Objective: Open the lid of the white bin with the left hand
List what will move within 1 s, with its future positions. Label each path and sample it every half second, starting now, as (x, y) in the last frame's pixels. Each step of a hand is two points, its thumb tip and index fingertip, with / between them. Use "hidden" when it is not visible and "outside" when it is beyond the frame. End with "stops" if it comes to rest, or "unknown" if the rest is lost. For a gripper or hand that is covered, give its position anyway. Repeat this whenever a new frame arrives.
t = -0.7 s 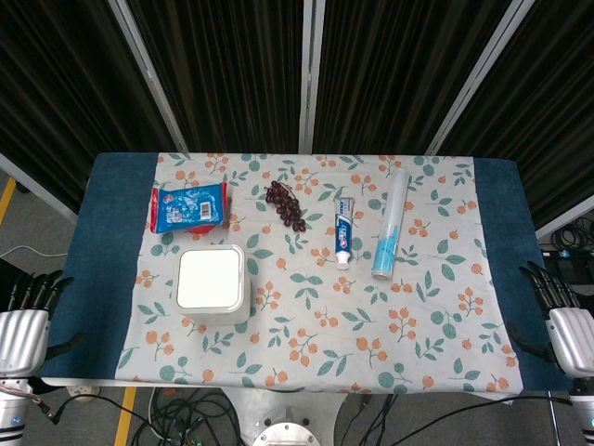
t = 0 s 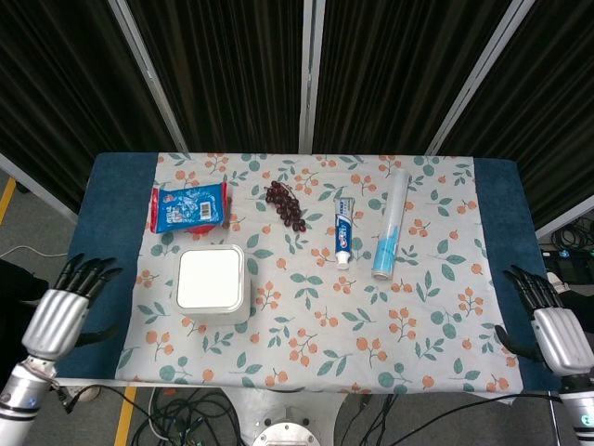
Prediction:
left robot hand: (118, 328)/(122, 269) (167, 329)/(191, 280) (165, 323)/(184, 276)

